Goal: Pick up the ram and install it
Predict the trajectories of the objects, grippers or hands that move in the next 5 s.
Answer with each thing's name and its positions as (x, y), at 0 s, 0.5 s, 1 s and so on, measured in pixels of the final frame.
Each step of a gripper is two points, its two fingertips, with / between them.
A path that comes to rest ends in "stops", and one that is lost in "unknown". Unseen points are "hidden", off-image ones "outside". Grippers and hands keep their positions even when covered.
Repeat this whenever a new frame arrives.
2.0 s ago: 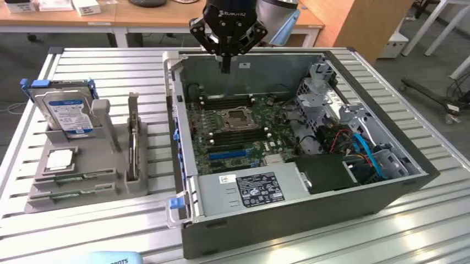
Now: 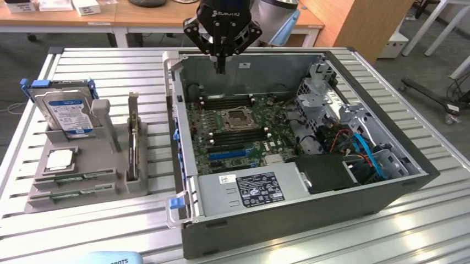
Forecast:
gripper: (219, 71)/(219, 71) (217, 71)/(217, 71) (215, 71)/(215, 71) (215, 71)/(214, 71) (212, 72)/(212, 72) (208, 72)/(208, 72) (203, 72)/(203, 72) (198, 72)/(198, 72) (194, 73)/(194, 73) (188, 73)/(188, 73) (183, 73)/(183, 73)

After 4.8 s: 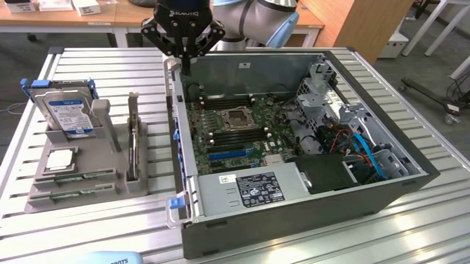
gripper: (185, 73)/(185, 73) (180, 73)/(180, 73) (175, 73)/(175, 73) (170, 74)/(170, 74) (166, 74)/(166, 74) (161, 74)/(160, 74) (155, 75)/(154, 75) (148, 75)/(148, 75) (141, 75)/(141, 75) (134, 76)/(134, 76) (126, 76)/(126, 76)

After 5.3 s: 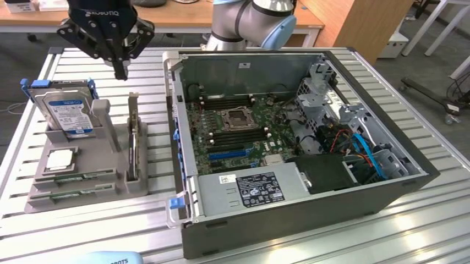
gripper: (122, 76)/(122, 76) (115, 77)/(114, 77) (106, 77)/(106, 77) (99, 78)/(99, 78) (94, 78)/(93, 78) (88, 78)/(87, 78) (81, 79)/(81, 79) (75, 79)/(75, 79) (70, 79)/(70, 79) (65, 80)/(65, 80) (61, 80)/(61, 80)

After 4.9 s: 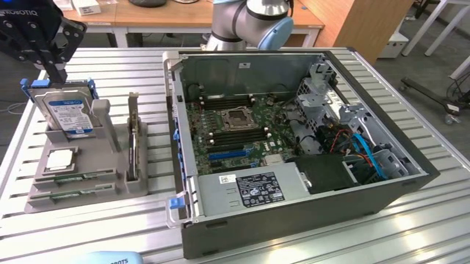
gripper: (61, 80)/(61, 80) (61, 80)/(61, 80) (60, 82)/(60, 82) (59, 86)/(59, 86) (58, 90)/(57, 90) (56, 94)/(56, 94) (55, 98)/(55, 98) (55, 101)/(54, 101) (54, 105)/(54, 105) (53, 107)/(53, 107) (53, 109)/(52, 109)

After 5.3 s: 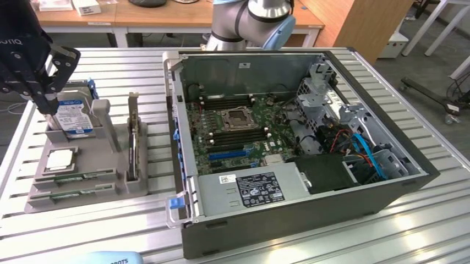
gripper: (53, 109)/(52, 109) (53, 109)/(52, 109) (53, 110)/(52, 110) (54, 112)/(54, 112) (56, 116)/(56, 116) (59, 120)/(59, 120) stops

